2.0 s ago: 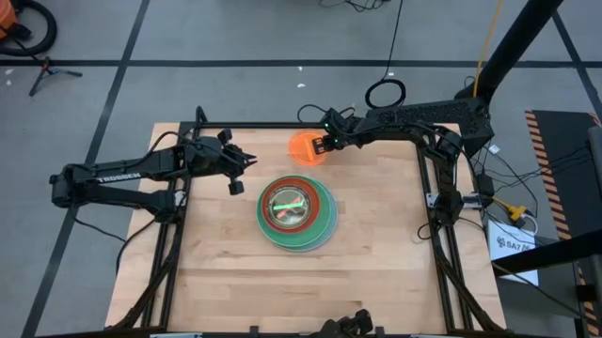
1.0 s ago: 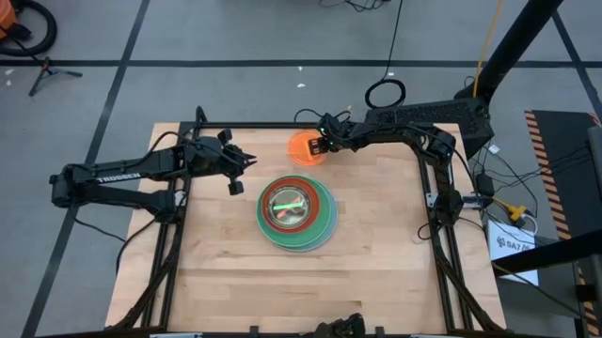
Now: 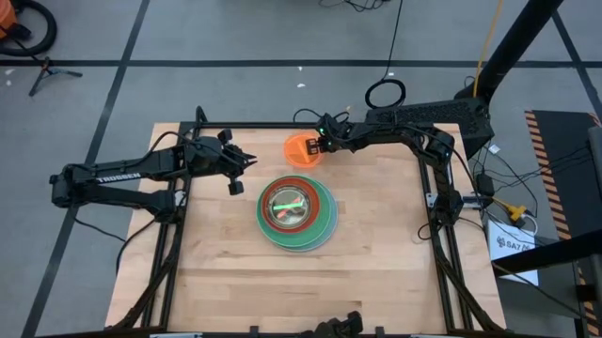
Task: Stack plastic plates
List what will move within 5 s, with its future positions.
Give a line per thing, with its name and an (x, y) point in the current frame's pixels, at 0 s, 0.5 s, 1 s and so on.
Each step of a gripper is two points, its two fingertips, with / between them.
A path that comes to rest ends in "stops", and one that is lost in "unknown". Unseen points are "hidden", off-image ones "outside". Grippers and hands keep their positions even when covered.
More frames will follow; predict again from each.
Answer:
translucent orange plate: (304, 149) (302, 149) (302, 149) (298, 145) (292, 165) (288, 202) stops
robot's left gripper: (256, 157)/(257, 161) (256, 157)/(257, 161) (256, 157)/(257, 161) (255, 158)/(256, 162) (255, 158)/(256, 162) (255, 158)/(256, 162) (256, 158)/(256, 162) (265, 199)/(264, 203) (255, 205)/(255, 209) (243, 191)/(243, 195) (226, 183)/(226, 187)
robot's right gripper: (320, 145)/(321, 145) (319, 144)/(319, 144) (319, 144)/(319, 144) (318, 131)/(318, 131) (304, 141)/(304, 141) (298, 182)/(298, 182) (302, 185)/(306, 180) (303, 205)/(303, 198) (311, 201)/(310, 194) (337, 183)/(338, 176) (355, 179)/(356, 172)

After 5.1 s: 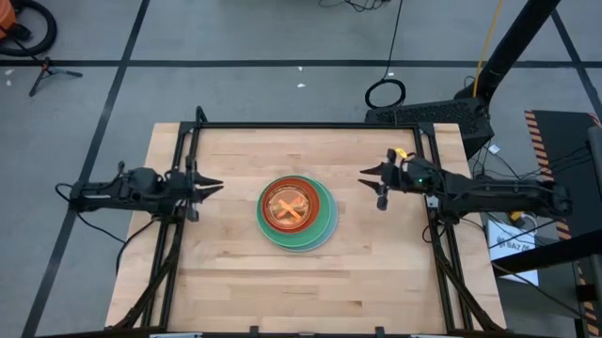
robot's left gripper: (224, 183)/(224, 187) (230, 186)/(230, 190) (235, 191)/(235, 194) stops
robot's right gripper: (358, 178)/(359, 171) (369, 178)/(371, 171) (372, 185)/(373, 178) stops

